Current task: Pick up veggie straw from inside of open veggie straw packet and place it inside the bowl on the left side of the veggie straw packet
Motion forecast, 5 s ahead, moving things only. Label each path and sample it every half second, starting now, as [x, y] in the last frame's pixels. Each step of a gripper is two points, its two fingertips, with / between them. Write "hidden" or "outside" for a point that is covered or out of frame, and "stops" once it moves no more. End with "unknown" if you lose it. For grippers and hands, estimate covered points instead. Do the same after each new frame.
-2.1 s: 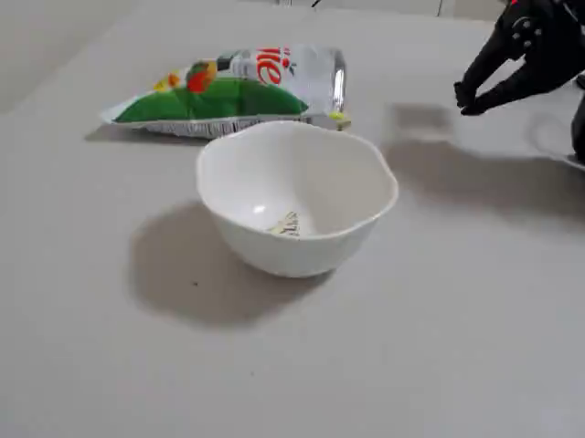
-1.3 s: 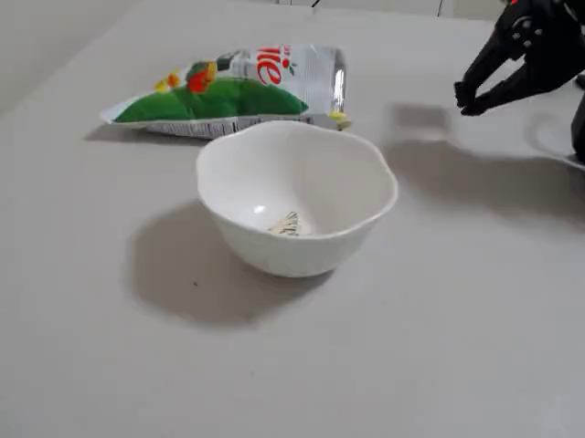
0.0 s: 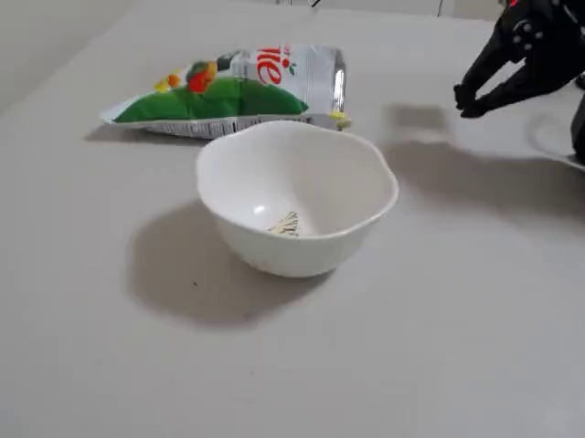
yellow veggie straw: [324, 107] [324, 107] [324, 107] [324, 107] [323, 107] [322, 106] [328, 101] [380, 81] [406, 77] [310, 151] [279, 230]
black robot gripper: [463, 115]/[460, 107] [439, 112]/[436, 106] [393, 89]/[394, 75] [358, 93]/[371, 64] [336, 105]/[346, 76] [330, 109]/[333, 95] [334, 109]/[333, 101] [389, 93]/[387, 82] [420, 92]/[418, 78] [336, 157]/[334, 138] [357, 162]/[360, 122]

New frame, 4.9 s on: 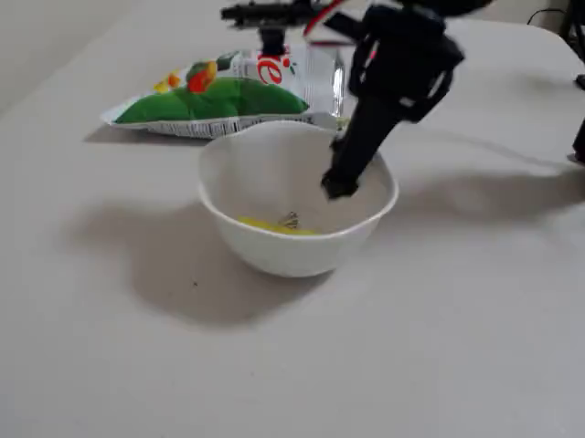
black robot gripper: [333, 193]/[337, 148] [455, 38]/[452, 20] [507, 4]/[503, 0] [484, 85]/[478, 78] [478, 151]/[472, 142] stops

